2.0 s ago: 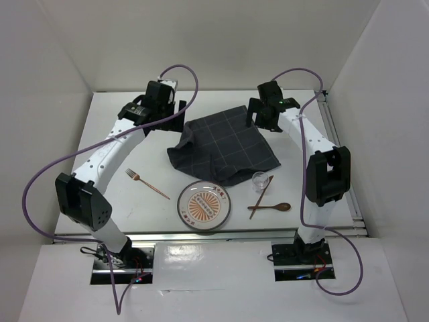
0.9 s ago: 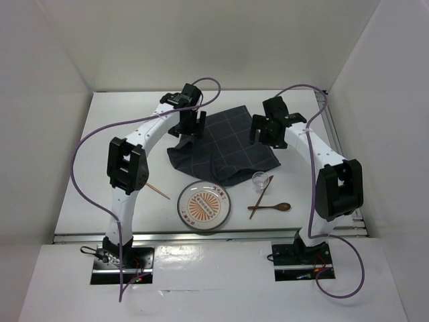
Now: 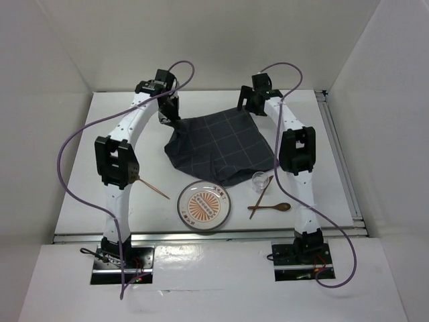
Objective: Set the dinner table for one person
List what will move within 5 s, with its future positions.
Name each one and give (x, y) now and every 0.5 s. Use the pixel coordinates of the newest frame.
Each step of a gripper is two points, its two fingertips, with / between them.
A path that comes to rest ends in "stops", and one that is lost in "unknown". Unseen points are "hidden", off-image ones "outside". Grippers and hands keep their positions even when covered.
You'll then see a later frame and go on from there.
dark checked cloth placemat: (221, 146) (223, 144) (218, 141) (215, 140) (215, 140) (215, 140) (215, 140) (214, 137) (206, 110) (205, 133) (207, 145)
robot's left gripper: (178, 127)/(178, 127) (174, 117)/(174, 117) (156, 108)/(172, 100) (205, 136)/(223, 139) (189, 146)/(206, 152) (188, 152)/(200, 156) (188, 152)/(190, 152) (188, 144)/(190, 144) (171, 101)/(173, 100) (151, 136)/(165, 123) (157, 120)/(159, 119)
robot's right gripper: (239, 110)/(256, 114) (239, 111)/(255, 116) (252, 117)/(270, 123) (258, 145)/(277, 152) (259, 146)/(277, 153) (257, 158)/(276, 166) (252, 170)/(267, 176) (249, 170)/(253, 172) (248, 114)/(248, 114) (248, 134)/(255, 137) (255, 147)/(267, 149)

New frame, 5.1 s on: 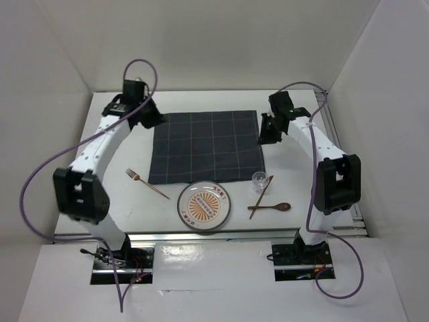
clear drinking glass: (260, 180) (260, 180) (260, 180) (260, 180) (260, 180) (260, 180) (260, 180) (258, 170) (254, 118) stops
robot's left gripper: (164, 121)/(164, 121) (171, 147)/(171, 147) (176, 144)/(176, 144) (177, 145)/(177, 145) (175, 138)/(178, 137) (157, 141)/(173, 138) (163, 150)/(179, 148) (163, 153)/(179, 150) (162, 151)/(178, 149) (150, 165)/(165, 160) (146, 174)/(161, 168)
robot's right gripper: (258, 143)/(261, 143) (246, 152)/(246, 152) (247, 151)/(247, 151) (251, 151)/(251, 151) (250, 134)/(261, 138) (263, 157)/(282, 163) (261, 178)/(275, 184) (269, 180)/(269, 180) (263, 120)/(263, 120) (258, 122)/(258, 122) (257, 120)/(264, 123)

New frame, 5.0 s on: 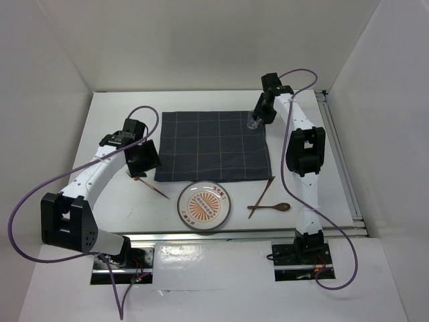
copper fork: (147, 183) (147, 183) (147, 181) (150, 164) (177, 151) stops
plate with orange sunburst: (204, 205) (204, 205) (204, 205) (204, 205) (204, 205) (204, 205) (204, 205) (204, 205) (205, 190) (212, 145) (213, 143)
robot's left gripper: (145, 175)/(160, 169) (134, 182)/(147, 173) (143, 185)/(149, 179) (149, 148)/(149, 148) (178, 144)/(178, 144) (179, 144)/(179, 144) (168, 148)/(182, 148) (161, 136)/(177, 135) (157, 133)/(174, 131) (152, 129)/(169, 126) (149, 136)/(166, 132)
robot's right gripper: (256, 120)/(264, 123) (255, 109)/(273, 116) (267, 115)/(288, 123) (273, 120)/(295, 128) (272, 136)/(294, 145) (253, 173)/(270, 182) (227, 193)/(241, 198) (219, 205)/(227, 207) (229, 188)/(229, 188) (232, 146)/(232, 146) (228, 144)/(238, 151)

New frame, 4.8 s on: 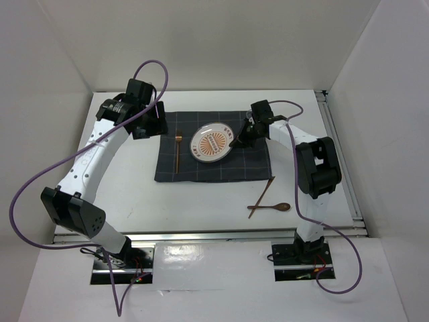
brown wooden spoon: (270, 207) (270, 207) (270, 207) (270, 207) (271, 206) (265, 180) (249, 146) stops
robot's left gripper: (149, 136)/(166, 133) (150, 136)/(167, 133) (152, 139)/(169, 136) (155, 142)/(172, 140) (158, 145)/(174, 143) (158, 145)/(175, 143) (161, 146)/(177, 145) stops
robot's right gripper: (232, 146)/(232, 146) (237, 142)/(251, 150) (256, 194)/(266, 200) (257, 205)/(263, 212) (260, 205)/(265, 213) (265, 191)/(266, 193) (248, 152)/(249, 152) (245, 154)/(251, 154) (252, 151)/(267, 154) (254, 197)/(269, 205) (259, 200)/(262, 201)

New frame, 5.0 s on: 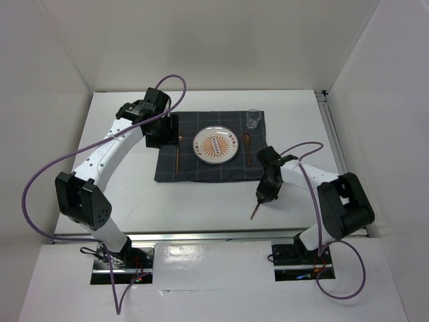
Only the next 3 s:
copper knife: (261, 198) (265, 179) (261, 161) (257, 152) stops
robot's right gripper: (259, 200)/(262, 201) (270, 195)/(270, 195) (259, 156)/(259, 156) (260, 153)/(260, 153) (256, 153)/(258, 153) (255, 131)/(277, 135) unknown

